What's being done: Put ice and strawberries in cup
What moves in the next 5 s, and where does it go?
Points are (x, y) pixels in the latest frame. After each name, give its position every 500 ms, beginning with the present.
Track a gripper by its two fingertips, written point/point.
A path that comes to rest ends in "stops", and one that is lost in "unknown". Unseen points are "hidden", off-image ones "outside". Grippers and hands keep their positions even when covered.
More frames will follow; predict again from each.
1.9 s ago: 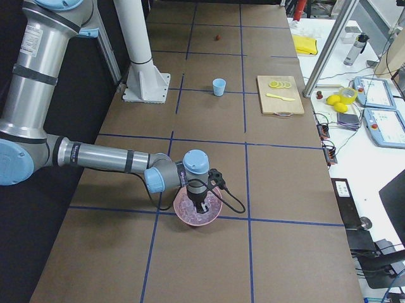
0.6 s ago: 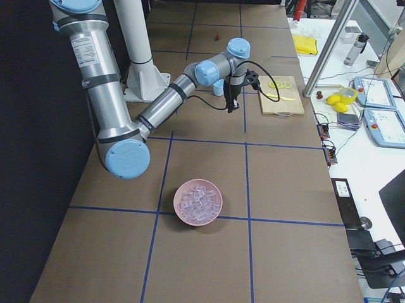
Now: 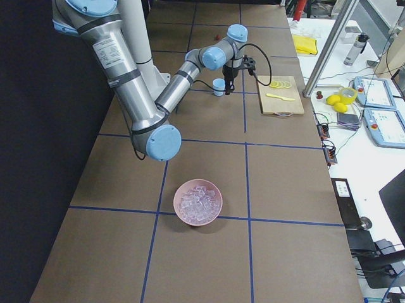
clear ice cube: (230, 93) (227, 89) (223, 85) (220, 81) hidden hidden hidden hidden hidden hidden hidden
robot's left gripper: outside outside outside outside outside outside/(227, 4) (224, 10)/(225, 15) (221, 22)/(222, 28) (219, 31)/(220, 36) (218, 33)/(219, 39) (218, 35)/(219, 40)
robot's right gripper: (224, 84)/(224, 87) (221, 77)/(221, 80) (220, 78)/(221, 80) (220, 77)/(220, 80) (219, 74)/(220, 82) (221, 78)/(222, 88) (227, 86)/(229, 97) (228, 91)/(231, 103) (230, 94)/(233, 106) (233, 103)/(237, 116) (234, 110)/(239, 124)

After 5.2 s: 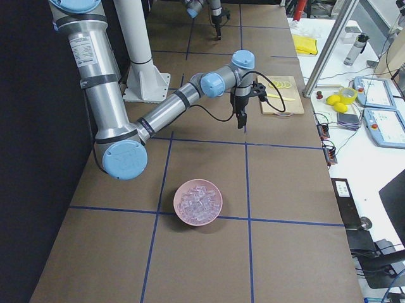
red strawberry: (217, 38) (217, 38) (218, 37) (221, 33) (223, 37) (223, 51) (224, 65) (222, 71) (221, 76) (219, 82) (219, 86)
robot's left gripper: (218, 35)/(219, 40) (218, 37)/(218, 40) (217, 36)/(217, 38) (218, 30)/(219, 32) (221, 34)/(222, 36) (223, 48)/(224, 51) (224, 63)/(226, 65) (219, 71)/(220, 73) (219, 76)/(221, 79) stops
robot's right gripper: (235, 113)/(240, 127) (236, 119)/(241, 133) (236, 124)/(241, 139) (233, 135)/(239, 151) (234, 150)/(240, 169) (231, 170)/(237, 190) (229, 182)/(235, 204) stops

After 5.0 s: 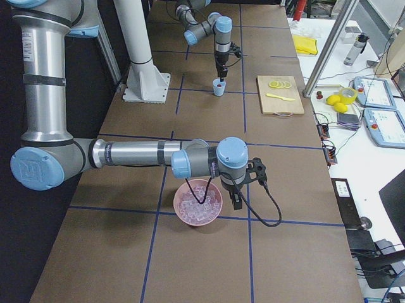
robot's left gripper: (220, 77)/(222, 80) (219, 72)/(224, 80) (224, 62)/(228, 69) (230, 47)/(232, 55) (236, 28)/(236, 36) (239, 10)/(238, 17) outside/(233, 5) outside stops
robot's right gripper: (230, 182)/(236, 204) (230, 182)/(236, 204) (227, 184)/(233, 206) (224, 194)/(228, 217) stops

